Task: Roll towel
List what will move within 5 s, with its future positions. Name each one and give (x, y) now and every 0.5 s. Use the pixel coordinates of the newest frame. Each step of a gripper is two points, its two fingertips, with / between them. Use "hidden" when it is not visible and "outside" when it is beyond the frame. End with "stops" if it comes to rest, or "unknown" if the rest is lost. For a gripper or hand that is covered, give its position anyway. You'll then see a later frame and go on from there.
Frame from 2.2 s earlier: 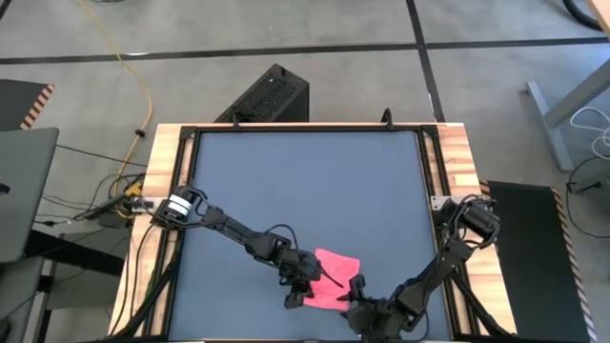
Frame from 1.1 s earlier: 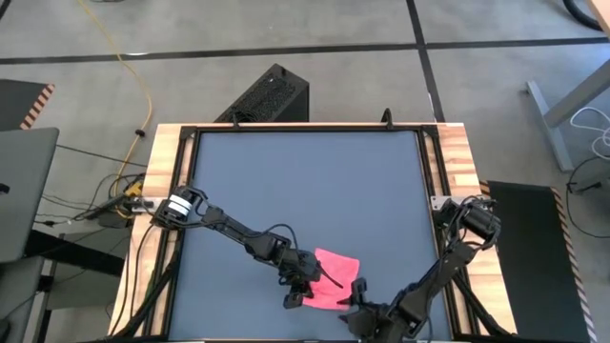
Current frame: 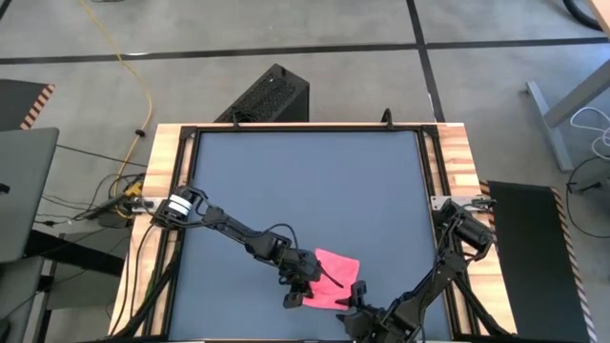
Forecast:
pink towel: (332, 280) (332, 280) (332, 280) (336, 287) (340, 293) (341, 294) (341, 294) (342, 294) stops
robot's left gripper: (307, 298)/(307, 298) (307, 298)/(307, 298) (308, 296)/(308, 296) (310, 292)/(310, 292) (313, 309)/(313, 309) (322, 310)/(317, 318) (326, 299)/(320, 313) (323, 305)/(323, 306) (318, 297)/(318, 297) (318, 293)/(318, 293) (321, 288)/(321, 294)
robot's right gripper: (335, 316)/(335, 302) (338, 309)/(338, 295) (340, 313)/(342, 303) (345, 318)/(345, 317) (352, 325)/(352, 325) (351, 326)/(351, 325) (350, 326)/(351, 326) (350, 326)/(350, 325) (352, 325)/(352, 325) (355, 321)/(355, 321) (360, 317)/(361, 317)

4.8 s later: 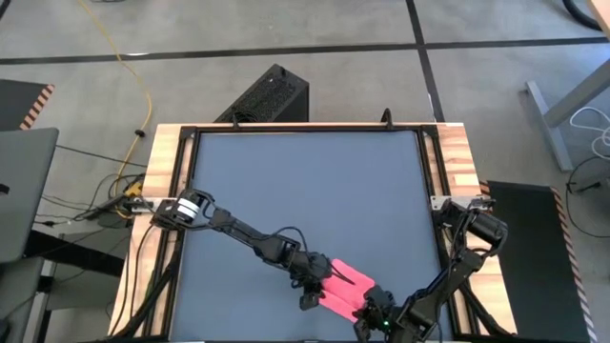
robot's left gripper: (320, 290)/(320, 294) (310, 274)/(310, 280) (333, 306)/(331, 313) (335, 300)/(333, 306) (328, 295)/(327, 297) (320, 299)/(320, 299) (313, 298)/(313, 298) (312, 299)/(312, 299) (307, 299)/(307, 299) stops
robot's right gripper: (360, 319)/(360, 318) (360, 317)/(360, 316) (359, 316)/(359, 315) (357, 316)/(357, 315) (353, 317)/(356, 314) (358, 308)/(362, 303) (357, 301)/(361, 296) (353, 287)/(357, 281) (354, 321)/(355, 312) (339, 324)/(337, 307) (338, 318)/(337, 306)

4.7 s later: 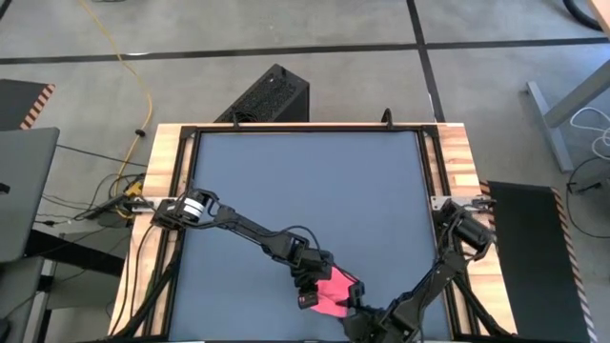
pink towel: (334, 291) (333, 291) (340, 294) (346, 298) (348, 298) (348, 298) (350, 299) (351, 299) (343, 291) (335, 282) (330, 277)
robot's left gripper: (307, 298)/(307, 298) (308, 298)/(308, 298) (307, 279)/(306, 283) (319, 316)/(316, 320) (325, 312)/(317, 321) (329, 303)/(322, 312) (329, 295)/(324, 302) (323, 301)/(323, 301) (318, 305)/(318, 305) (312, 296)/(312, 296) (309, 291)/(309, 291)
robot's right gripper: (337, 320)/(335, 304) (338, 317)/(338, 313) (343, 324)/(343, 323) (351, 326)/(352, 324) (349, 324)/(350, 323) (350, 325)/(350, 323) (351, 329)/(351, 327) (355, 333)/(356, 326) (366, 314)/(369, 306) (356, 279)/(359, 273) (354, 300)/(355, 292)

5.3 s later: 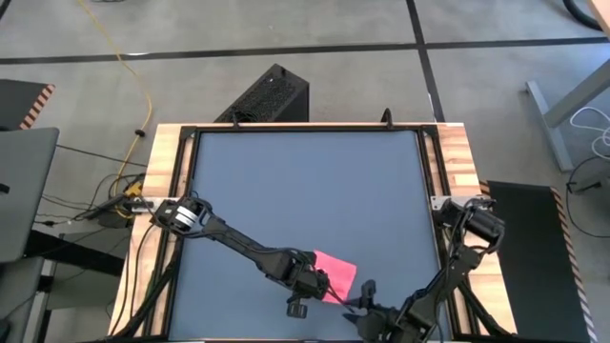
robot's left gripper: (309, 292)/(309, 292) (310, 292)/(310, 292) (310, 291)/(310, 291) (310, 291)/(310, 291) (313, 286)/(310, 292) (322, 287)/(320, 293) (330, 291)/(325, 300) (329, 284)/(323, 295) (328, 284)/(325, 291) (324, 290)/(324, 291) (321, 294)/(321, 295)
robot's right gripper: (344, 316)/(343, 304) (333, 305)/(334, 292) (338, 296)/(338, 295) (347, 291)/(347, 291) (349, 290)/(349, 289) (349, 290)/(349, 290) (349, 290)/(349, 290) (349, 290)/(349, 290) (349, 291)/(349, 291) (349, 295)/(351, 291) (357, 308)/(358, 301)

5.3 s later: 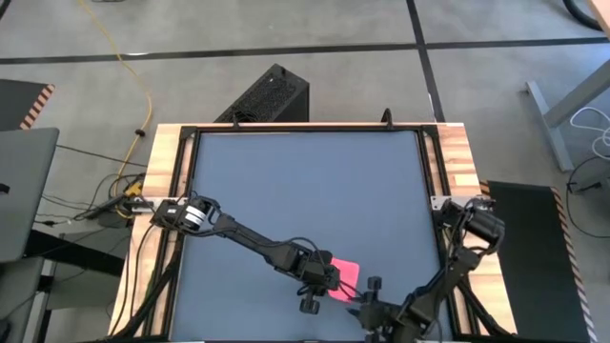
robot's left gripper: (321, 295)/(321, 295) (321, 295)/(321, 295) (321, 296)/(321, 296) (321, 303)/(321, 303) (323, 295)/(321, 301) (321, 276)/(318, 284) (328, 293)/(327, 297) (330, 283)/(330, 283) (325, 281)/(325, 281) stops
robot's right gripper: (347, 312)/(348, 302) (344, 304)/(346, 290) (345, 297)/(346, 291) (348, 307)/(348, 305) (350, 304)/(350, 303) (351, 304)/(352, 303) (350, 303)/(351, 302) (347, 301)/(348, 301) (343, 302)/(345, 300) (353, 302)/(358, 294) (346, 320)/(346, 306)

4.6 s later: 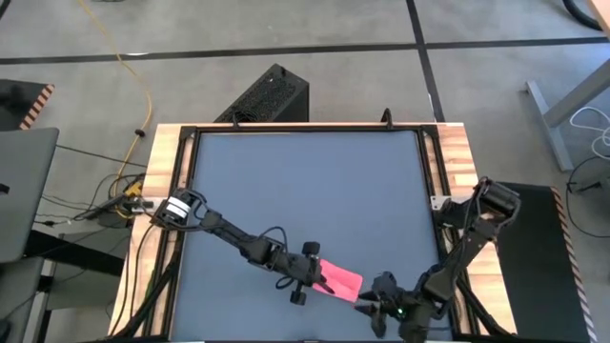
robot's left gripper: (323, 280)/(323, 280) (321, 281)/(321, 281) (321, 281)/(321, 281) (321, 281)/(321, 281) (321, 282)/(321, 282) (318, 287)/(318, 287) (315, 288)/(315, 290) (315, 286)/(314, 288) (314, 277)/(313, 279) (327, 299)/(324, 304) (335, 284)/(328, 297)
robot's right gripper: (354, 306)/(358, 297) (344, 317)/(344, 304) (344, 309)/(344, 298) (343, 299)/(344, 288) (349, 296)/(352, 285) (352, 301)/(353, 300) (353, 308)/(353, 307) (359, 295)/(360, 295) stops

